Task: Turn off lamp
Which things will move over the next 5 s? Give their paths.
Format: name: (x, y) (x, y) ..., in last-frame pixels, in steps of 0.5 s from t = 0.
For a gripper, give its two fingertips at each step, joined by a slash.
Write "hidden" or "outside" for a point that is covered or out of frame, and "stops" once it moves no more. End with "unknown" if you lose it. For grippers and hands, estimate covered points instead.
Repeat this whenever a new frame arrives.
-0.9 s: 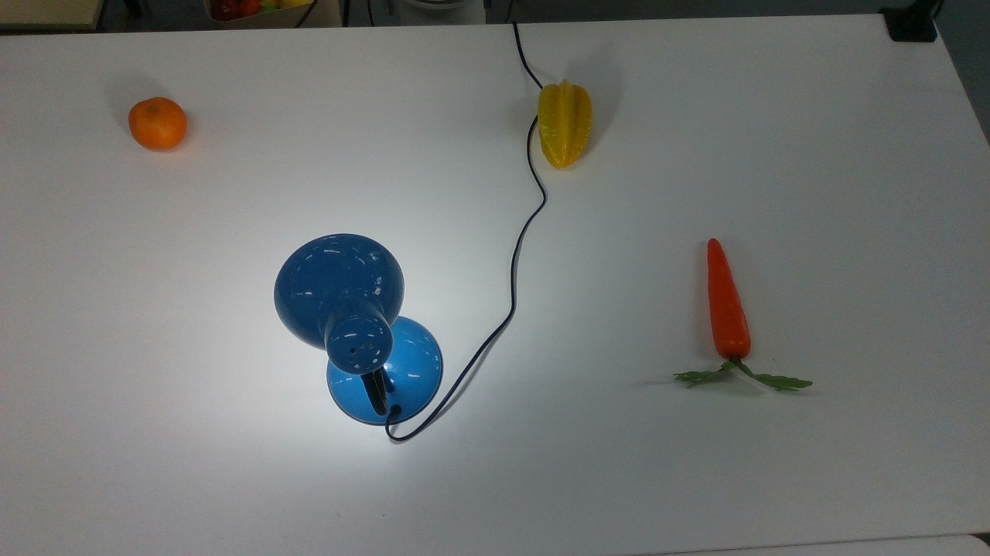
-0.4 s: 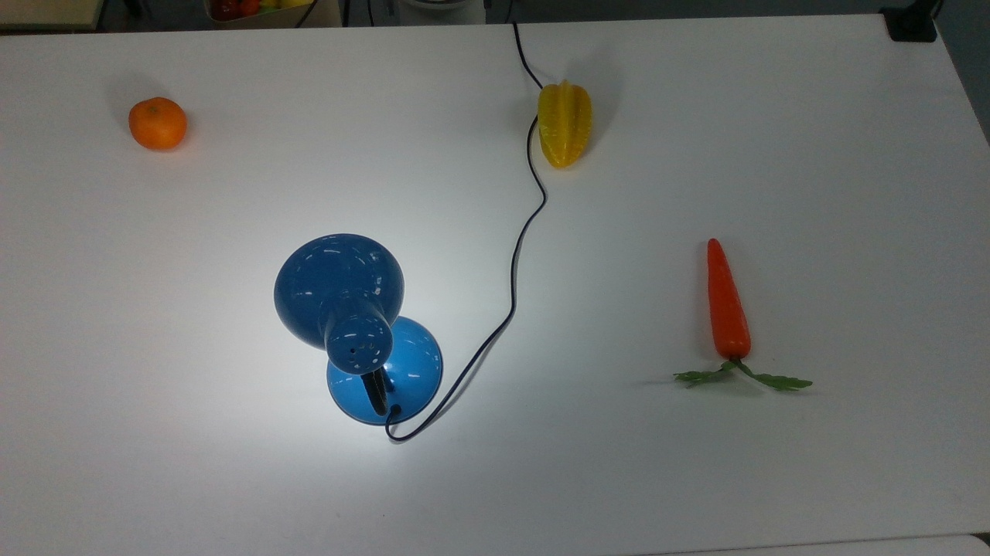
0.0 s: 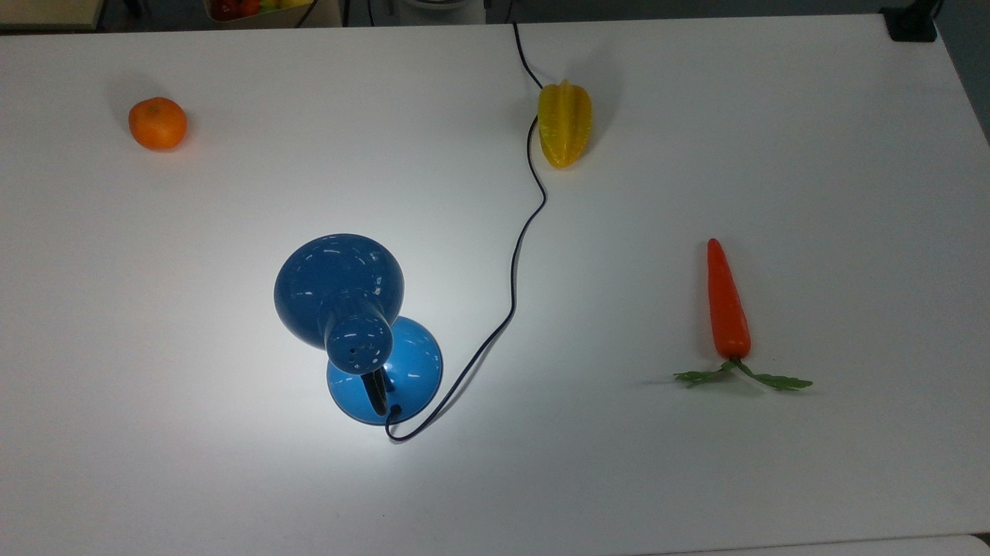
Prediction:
black two-finger robot gripper: outside outside (427, 25)/(445, 23) (431, 25)/(441, 24) (428, 37)/(435, 37) (397, 85)/(405, 84) (371, 158)/(378, 158) (358, 219)/(364, 219) (356, 260)/(362, 260) (355, 294)/(361, 294) (361, 317)/(367, 317)

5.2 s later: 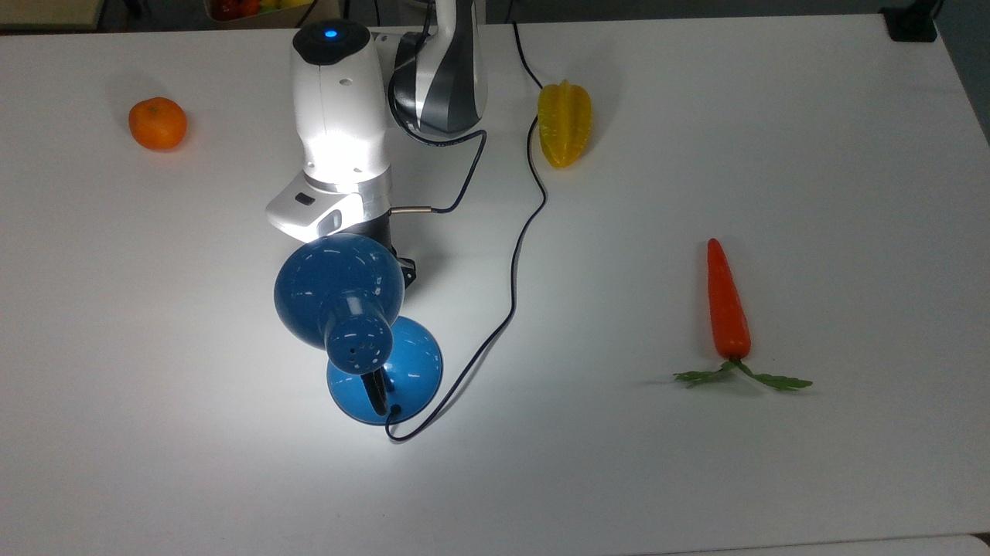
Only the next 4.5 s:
black two-finger robot gripper: (365, 327)/(371, 327) (365, 329)/(371, 329) (367, 329)/(373, 329) (365, 327)/(374, 327) (361, 305)/(384, 304) (354, 248)/(399, 245) (333, 142)/(400, 146) (305, 57)/(391, 71) outside outside

